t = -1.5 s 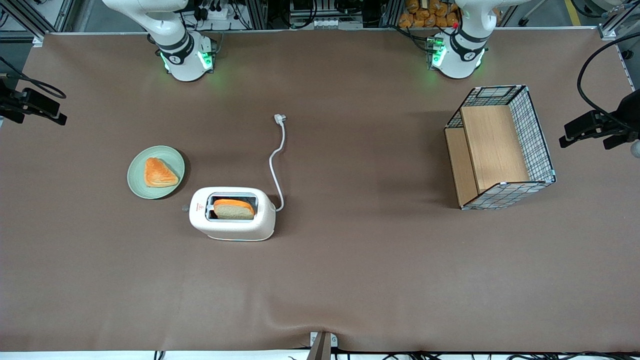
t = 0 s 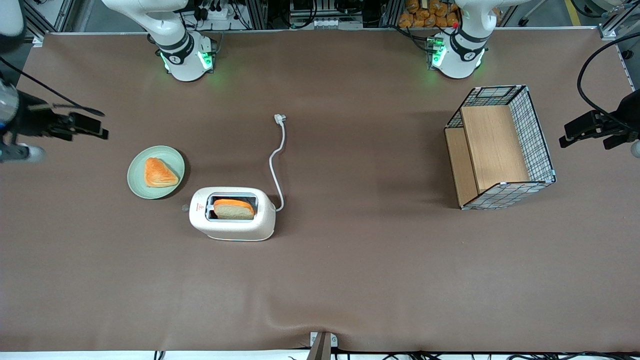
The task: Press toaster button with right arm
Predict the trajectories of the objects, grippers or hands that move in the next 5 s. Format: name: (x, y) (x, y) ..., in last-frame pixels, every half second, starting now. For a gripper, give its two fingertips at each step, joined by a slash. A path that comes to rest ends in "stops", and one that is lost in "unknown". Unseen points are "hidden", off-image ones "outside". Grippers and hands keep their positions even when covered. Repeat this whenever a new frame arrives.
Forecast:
gripper: (74, 137)/(107, 135) (129, 158)/(147, 157) (165, 176)/(165, 176) (181, 191)/(181, 191) (188, 200)/(188, 200) (190, 203)/(190, 203) (193, 206)/(193, 206) (195, 208)/(195, 208) (195, 208)/(195, 208) (195, 208)/(195, 208) (170, 203)/(171, 203)

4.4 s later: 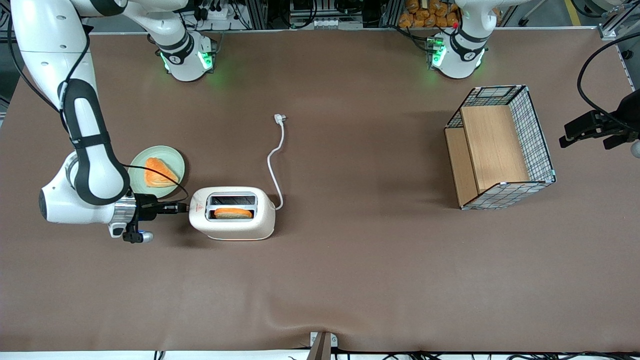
gripper: (195, 208)/(195, 208) (179, 205)/(180, 204) (125, 200)/(139, 197) (64, 186)/(95, 176) (50, 156)/(83, 151) (61, 136)/(94, 135) (42, 125)/(79, 126) (32, 127)/(71, 128) stops

